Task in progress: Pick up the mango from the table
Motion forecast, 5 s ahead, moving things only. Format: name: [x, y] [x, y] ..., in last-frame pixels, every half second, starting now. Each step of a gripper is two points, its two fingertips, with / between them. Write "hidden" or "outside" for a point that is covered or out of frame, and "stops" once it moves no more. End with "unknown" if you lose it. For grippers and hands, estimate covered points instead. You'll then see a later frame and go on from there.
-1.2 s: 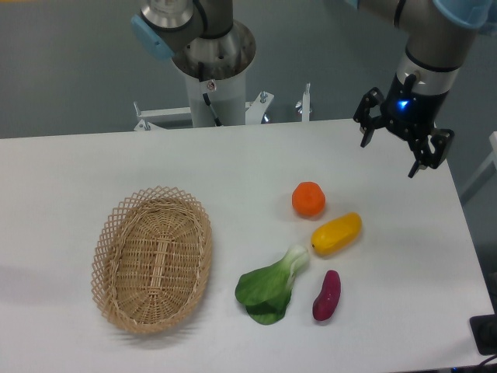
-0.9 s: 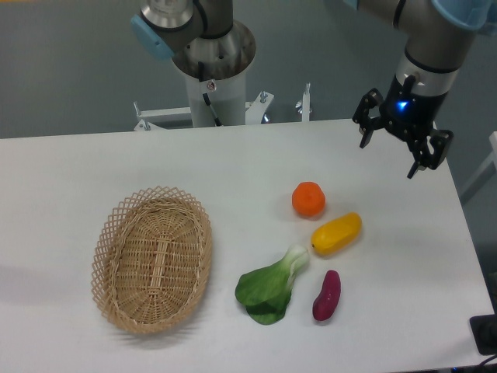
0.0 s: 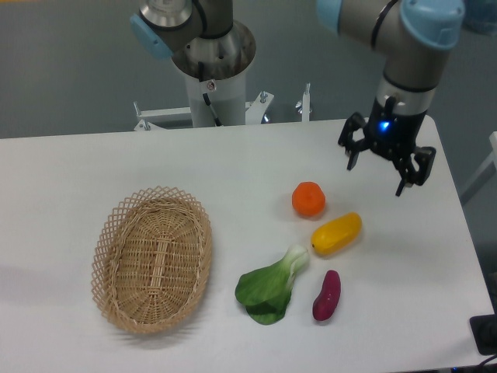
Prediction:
gripper: [397, 190]/[353, 166] [376, 221]/[333, 199] [375, 234]/[334, 211] [369, 238]/[332, 214] [359, 245]/[324, 223] [348, 243]/[314, 221] [343, 248]/[311, 224] [342, 247]/[315, 228] [340, 246]/[319, 231] [342, 245]/[323, 232] [343, 246]/[325, 235]

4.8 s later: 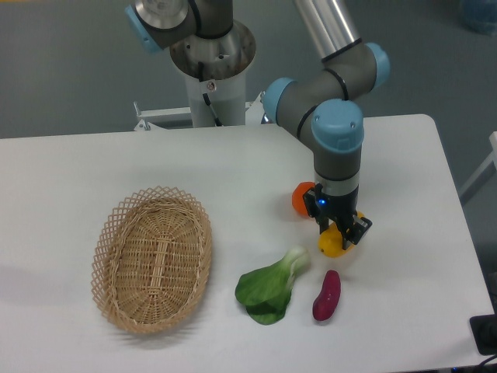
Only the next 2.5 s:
yellow mango: [341, 235] [318, 238] [295, 242] [285, 239] stops
gripper: [347, 244]/[329, 232] [331, 253]/[311, 242] [299, 251]/[274, 242] [293, 245]/[268, 237] stops

